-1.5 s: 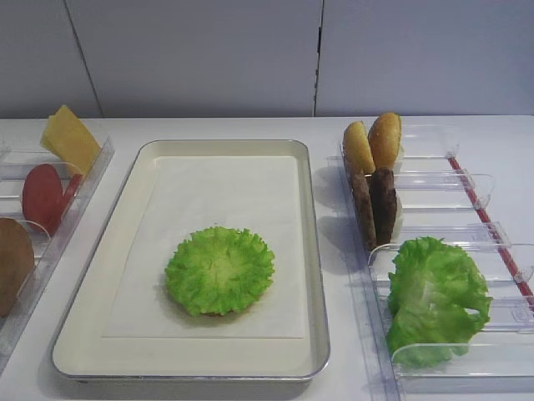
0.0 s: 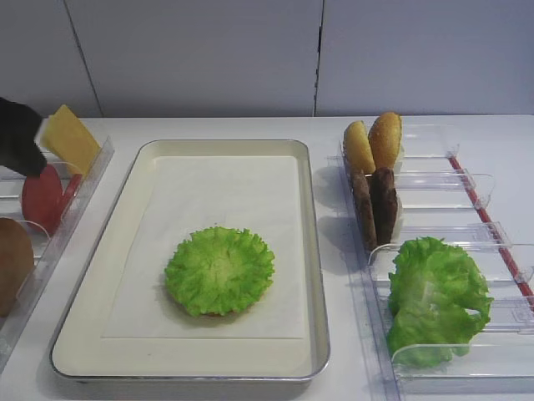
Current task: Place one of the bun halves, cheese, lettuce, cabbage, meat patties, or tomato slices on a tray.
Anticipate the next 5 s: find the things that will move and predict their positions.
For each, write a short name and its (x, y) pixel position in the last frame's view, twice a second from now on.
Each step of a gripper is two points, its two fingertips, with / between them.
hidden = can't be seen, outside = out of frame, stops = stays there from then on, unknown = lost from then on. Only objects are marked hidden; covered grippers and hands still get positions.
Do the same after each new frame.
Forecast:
red tomato slice: (67, 201) (67, 201) (67, 201) (63, 188) (76, 160) (128, 167) (190, 215) (206, 234) (213, 248) (218, 258) (217, 259)
robot's left gripper: outside/(29, 164) (51, 187)/(83, 191) (61, 195)/(86, 199) (57, 195)/(60, 196) (50, 148)/(54, 148) (126, 149)/(129, 148) (188, 209)/(190, 207) (207, 230)/(209, 228) (211, 246)/(213, 243) (211, 256)/(213, 254) (209, 256)/(211, 254)

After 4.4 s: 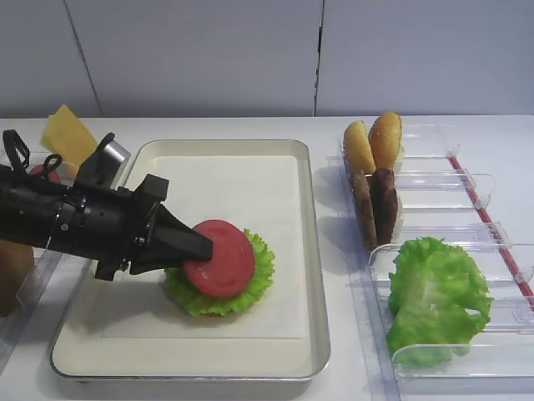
robot's left gripper: (211, 256)/(213, 254) (210, 256)/(212, 254) (204, 260)/(213, 251) (199, 269)/(216, 248) (202, 262)/(221, 242) (196, 268)/(218, 249) (187, 257)/(211, 241) (132, 205)/(161, 198) (39, 125)/(75, 127) outside outside

